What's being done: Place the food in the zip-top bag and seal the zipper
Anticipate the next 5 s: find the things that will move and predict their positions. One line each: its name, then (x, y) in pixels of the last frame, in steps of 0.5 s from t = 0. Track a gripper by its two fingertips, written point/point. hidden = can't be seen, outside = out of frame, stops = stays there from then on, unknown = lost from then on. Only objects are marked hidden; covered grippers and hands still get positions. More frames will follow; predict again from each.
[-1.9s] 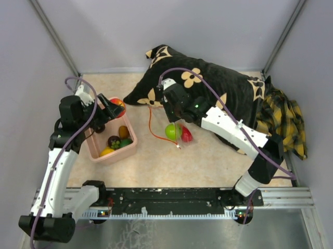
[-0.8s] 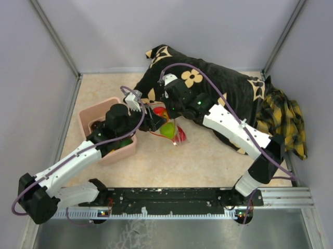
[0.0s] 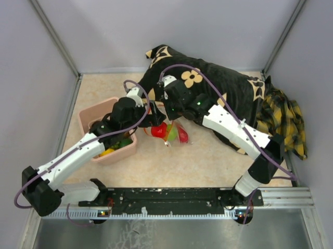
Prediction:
clear zip-top bag: (169, 125) (170, 126) (171, 127) (169, 122) (169, 116) (173, 119) (176, 122) (176, 122) (176, 123) (177, 127) (177, 127)
red apple: (159, 130) (161, 131) (163, 133) (167, 133) (173, 129) (180, 132) (186, 134) (185, 135) (185, 136) stops
green apple: (171, 133) (172, 133) (173, 133) (167, 127) (165, 119) (171, 122) (177, 126) (177, 126) (176, 126) stops
red pepper: (182, 134) (183, 133) (185, 132) (176, 134) (172, 132) (181, 132) (189, 132) stops
robot's left gripper: (150, 116)/(165, 116) (141, 123)/(154, 121) (146, 133)/(150, 132) (154, 113)/(154, 113) (148, 115)/(148, 115) (152, 119)/(152, 119) (150, 123)/(159, 123) (122, 116)/(136, 113) (99, 123)/(113, 117) (93, 129)/(105, 121) (91, 130)/(102, 120)
robot's right gripper: (167, 113)/(168, 113) (168, 114)/(168, 114) (168, 114)/(169, 114) (178, 109)/(178, 109) (189, 104)/(189, 104) (190, 105)/(191, 105) (185, 111)/(186, 111) (183, 111)/(183, 111) (182, 113)/(182, 113) (180, 118)/(181, 118) (179, 117)/(180, 117)

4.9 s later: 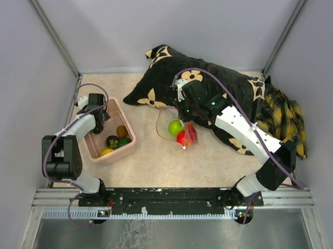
dark plum: (97, 128) hidden hidden hidden hidden (98, 135) hidden (95, 129) (96, 128) (95, 126) hidden
dark mangosteen with green top: (112, 142) (111, 141) (111, 141) (111, 141) (111, 140) (111, 138) (111, 137) stops
brown kiwi: (122, 132) (121, 131) (120, 130) (120, 130) (119, 129) (118, 128) stops
robot's left gripper: (90, 129)/(102, 120) (95, 132)/(104, 124) (94, 129)/(102, 122) (98, 122)/(106, 116) (125, 118)/(130, 116) (126, 118)/(135, 116) (98, 122)/(110, 115) (88, 126)/(100, 117) (91, 131)/(102, 121) (91, 130)/(101, 122) (91, 130)/(100, 124)

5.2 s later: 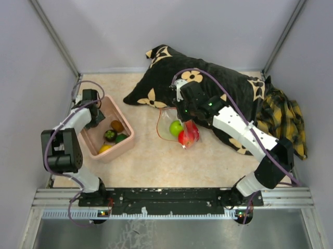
clear zip-top bag: (177, 127) (178, 127) (177, 125) (176, 123) (175, 123) (175, 124) (174, 124) (175, 124) (169, 119) (170, 115) (182, 119)
red apple: (186, 137) (186, 137) (186, 136) (185, 135) (184, 136) (182, 137) (182, 137) (182, 137) (169, 135) (172, 131) (189, 130)
green apple: (177, 128) (177, 128) (177, 126) (176, 125) (175, 125) (175, 125) (176, 125) (175, 125) (164, 121) (166, 116) (177, 121)
red pepper: (193, 131) (193, 130) (193, 130) (191, 129) (190, 129) (190, 130) (189, 130) (189, 130) (169, 136) (172, 131) (189, 125)
dark plum: hidden hidden (126, 115) (143, 115) (156, 116) (167, 122) (168, 131) (168, 131) (162, 123) (162, 120) (176, 128)
robot's left gripper: (89, 127)/(99, 121) (91, 123)/(102, 116) (111, 119)/(122, 117) (142, 118)/(151, 119) (162, 118)/(171, 121) (161, 118)/(173, 120) (153, 119)/(167, 120) (151, 129)/(158, 129) (155, 118)/(155, 118) (151, 114)/(151, 114) (148, 117)/(157, 117)
robot's right gripper: (178, 116)/(179, 116) (178, 116)/(179, 116) (178, 114)/(178, 114) (176, 112)/(177, 112) (176, 113)/(176, 112) (175, 113)/(175, 113) (175, 113)/(175, 113) (175, 113)/(175, 113) (182, 110)/(182, 110) (191, 99)/(191, 99) (190, 102)/(191, 102)

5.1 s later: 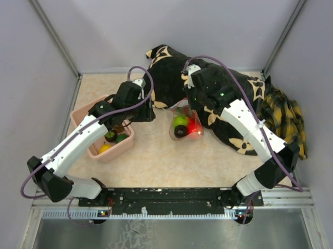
clear zip-top bag: (185, 120) (182, 120) (179, 120) stops
red apple: (194, 131) (192, 130) (190, 129) (187, 129) stops
dark plum: (181, 131) (177, 130) (174, 129) (172, 129) stops
dark mangosteen with green top: (110, 135) (110, 135) (110, 135) (110, 134) (111, 132) (110, 135) (106, 138) (105, 136) (105, 135) (105, 135) (105, 127)
robot's left gripper: (143, 116)/(154, 116) (117, 121)/(131, 119) (110, 126)/(125, 121) (102, 131)/(115, 122) (106, 127)/(114, 118) (99, 120)/(109, 110) (102, 142)/(112, 132) (99, 140)/(110, 130) (98, 138)/(108, 129) (101, 140)/(110, 132) (98, 129)/(108, 122)
robot's right gripper: (190, 103)/(190, 103) (188, 104)/(189, 103) (183, 104)/(183, 103) (179, 103)/(180, 103) (179, 103)/(180, 103) (179, 104)/(180, 103) (179, 105)/(180, 105) (180, 106)/(180, 106) (180, 107)/(181, 107) (180, 108)/(181, 108) (179, 103)/(180, 103)

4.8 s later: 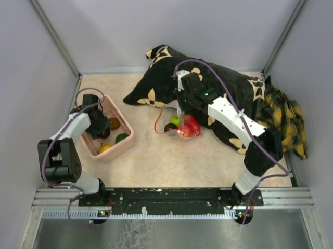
red apple: (186, 131) (186, 129) (184, 129) (181, 128) stops
dark plum: (171, 130) (171, 128) (169, 127) (167, 126) stops
dark mangosteen with green top: (104, 133) (107, 116) (136, 105) (164, 111) (169, 114) (174, 115) stops
robot's left gripper: (99, 137)/(109, 129) (103, 119)/(114, 111) (135, 104)/(145, 102) (163, 110)/(172, 113) (162, 111)/(174, 114) (158, 105)/(172, 109) (125, 108)/(140, 104) (107, 121)/(119, 113) (104, 133)/(114, 125) (103, 124)/(112, 115) (104, 124)/(113, 116)
robot's right gripper: (180, 106)/(180, 106) (178, 103)/(179, 103) (175, 103)/(175, 103) (173, 102)/(174, 102) (173, 102)/(173, 102) (173, 102)/(173, 102) (173, 102)/(173, 102) (171, 103)/(171, 103) stops

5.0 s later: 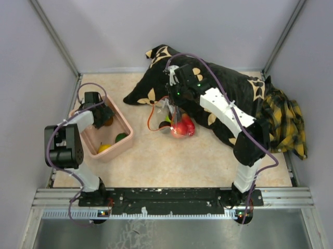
pink plastic bin: (102, 128) (102, 128) (102, 128) (102, 128) (102, 128) (102, 128) (102, 128) (102, 128) (102, 128) (105, 127) (119, 123)
brown kiwi: (108, 120) (108, 121) (108, 118) (128, 111) (145, 114) (161, 116) (159, 119) (157, 122) stops
yellow pear: (105, 149) (105, 149) (105, 149) (105, 149) (105, 149) (105, 149) (105, 149) (105, 149) (105, 149) (110, 148) (131, 137)
dark green avocado: (122, 139) (122, 139) (122, 139) (122, 139) (122, 139) (122, 139) (122, 139) (122, 139) (122, 139) (124, 137) (138, 125)
robot's left gripper: (104, 124)/(113, 116) (104, 124)/(111, 117) (105, 120)/(113, 113) (130, 109)/(139, 107) (151, 106)/(159, 107) (155, 109)/(166, 111) (145, 103)/(158, 105) (124, 114)/(139, 113) (122, 126)/(136, 123) (128, 132)/(141, 128) (139, 108)/(149, 101)

